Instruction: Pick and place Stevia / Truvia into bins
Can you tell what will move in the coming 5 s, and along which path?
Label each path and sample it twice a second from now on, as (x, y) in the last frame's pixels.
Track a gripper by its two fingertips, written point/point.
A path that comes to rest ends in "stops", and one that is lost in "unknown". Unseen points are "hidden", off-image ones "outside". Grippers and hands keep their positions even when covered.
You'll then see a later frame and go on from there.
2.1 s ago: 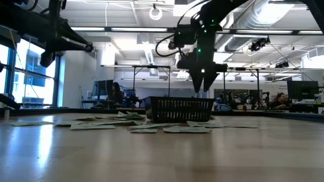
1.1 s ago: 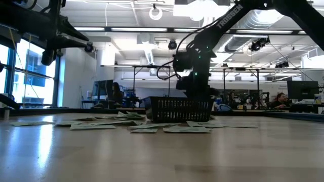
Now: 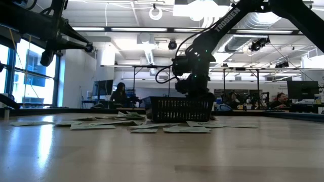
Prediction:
robot's left gripper: (88, 49)/(90, 43) (88, 49)/(90, 44) (88, 50)/(90, 44) (87, 51)/(89, 45) (86, 53)/(88, 48) stops
robot's right gripper: (193, 118)/(193, 118) (194, 94)/(194, 94) (188, 66)/(188, 66) (196, 83)/(201, 86) (238, 95)/(232, 96) (243, 126)/(238, 125) (250, 135)/(250, 134) (206, 81)/(206, 81) (180, 86)/(185, 89) (172, 78)/(178, 82) (206, 102)/(211, 103)

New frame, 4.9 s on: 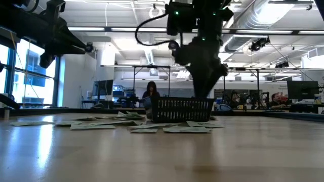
black plastic basket: (179, 110) (189, 110) (189, 110) (189, 110) (187, 109) (186, 109) (186, 109) (186, 109) (186, 109) (186, 109) (187, 107)
green sweetener packet: (205, 125) (205, 125) (205, 125) (204, 125) (200, 124) (218, 126) (230, 127) (221, 120) (206, 107) (190, 95) hidden
robot's right gripper: (198, 99)/(203, 100) (215, 84)/(219, 85) (261, 96)/(251, 101) (225, 127)/(220, 127) (202, 115)/(201, 116) (232, 127)/(227, 128) (232, 117)/(226, 115) (236, 133)/(231, 131) (244, 124)/(244, 124) (182, 89)/(183, 89) (186, 95)/(190, 97)

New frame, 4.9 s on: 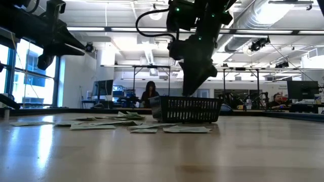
black plastic basket: (186, 109) (194, 99) (193, 110) (210, 110) stops
robot's left gripper: (84, 55)/(86, 50) (85, 55)/(86, 50) (85, 56)/(87, 51) (84, 57)/(87, 52) (85, 56)/(87, 52) (85, 56)/(86, 51) (85, 56)/(87, 51) (88, 49)/(90, 44) stops
robot's right gripper: (185, 95)/(187, 96) (208, 107)/(212, 107) (212, 106)/(216, 106) (230, 101)/(236, 101) (185, 79)/(193, 84) (156, 85)/(163, 90) (188, 103)/(197, 105) (189, 103)/(196, 105) (195, 113)/(203, 114) (200, 114)/(209, 114) (201, 114)/(210, 114)

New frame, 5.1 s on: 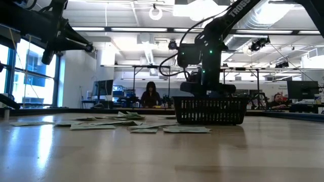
robot's right gripper: (201, 116)/(210, 115) (199, 115)/(208, 115) (199, 119)/(208, 118) (205, 118)/(205, 118) (199, 94)/(199, 94) (206, 94)/(209, 96) (210, 95)/(221, 98) (204, 114)/(210, 113) (207, 118)/(213, 118) (206, 116)/(207, 116) (194, 91)/(194, 91)

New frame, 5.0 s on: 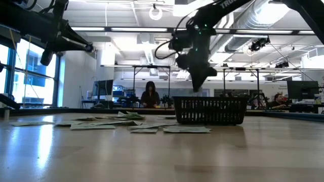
green sweetener packet: (196, 92) (206, 92) hidden hidden hidden hidden hidden hidden hidden hidden hidden
robot's right gripper: (194, 91)/(194, 91) (206, 90)/(206, 91) (197, 94)/(205, 95) (203, 114)/(209, 112) (204, 117)/(210, 116) (207, 119)/(212, 120) (199, 111)/(199, 111) (198, 77)/(198, 77) (202, 91)/(204, 94) (206, 104)/(203, 104) (216, 118)/(211, 116)

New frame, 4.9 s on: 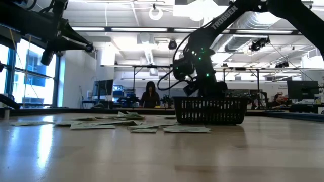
robot's left gripper: (88, 49)/(90, 44) (87, 50)/(89, 44) (87, 50)/(89, 44) (87, 50)/(89, 44) (88, 49)/(90, 44) (88, 49)/(90, 43) (88, 49)/(89, 44) (87, 50)/(89, 45) (87, 50)/(89, 45) (86, 54)/(88, 49) (85, 55)/(87, 50)
robot's right gripper: (219, 117)/(215, 116) (215, 120)/(210, 119) (213, 114)/(213, 114) (205, 82)/(205, 83) (221, 104)/(221, 104) (217, 105)/(218, 105) (197, 104)/(198, 105) (197, 104)/(199, 107) (189, 88)/(193, 94) (188, 97)/(190, 102) (184, 106)/(186, 109)

